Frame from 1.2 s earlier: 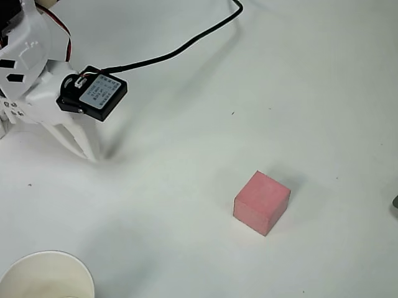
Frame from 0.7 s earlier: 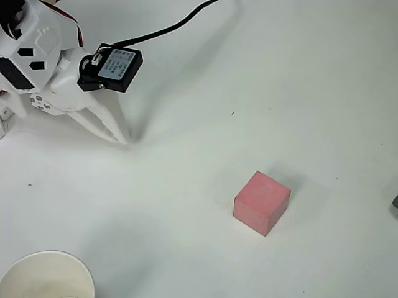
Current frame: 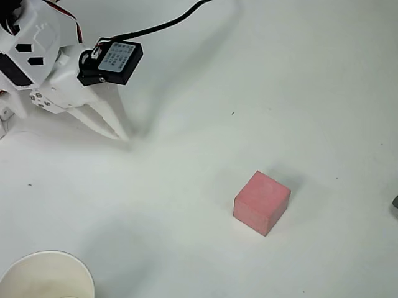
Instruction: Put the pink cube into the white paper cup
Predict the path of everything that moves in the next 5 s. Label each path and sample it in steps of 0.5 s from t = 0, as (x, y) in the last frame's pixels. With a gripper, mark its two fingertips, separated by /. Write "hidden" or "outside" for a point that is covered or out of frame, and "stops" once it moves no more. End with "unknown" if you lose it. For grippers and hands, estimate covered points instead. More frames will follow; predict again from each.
pink cube: (262, 203) (262, 203) (262, 203) (262, 203) (262, 203) (262, 203) (261, 202) (261, 202) (244, 197) (223, 191) (184, 182)
white robot gripper: (119, 139)/(127, 140) (145, 131)/(162, 131) (175, 148)/(220, 146) (209, 160)/(260, 159) (213, 169)/(276, 171) (218, 178)/(292, 183) (217, 186)/(293, 195) (216, 194)/(289, 207) (205, 191)/(271, 204) (193, 184)/(249, 199) (158, 174)/(208, 190)

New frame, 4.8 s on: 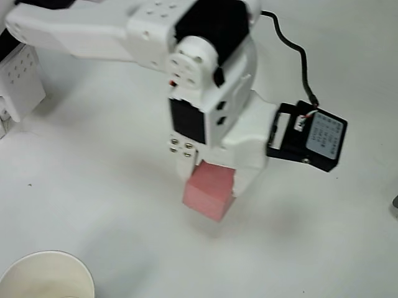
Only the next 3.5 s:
pink cube: (211, 188) (143, 172) (91, 190) (49, 212) (29, 242) (34, 265) (45, 280) (56, 295)
white robot gripper: (186, 181)/(236, 196) (115, 164)/(166, 181) (62, 181)/(113, 200) (19, 202)/(70, 223) (1, 231)/(50, 253) (0, 247)/(48, 272) (0, 253)/(48, 279) (0, 258)/(48, 287)

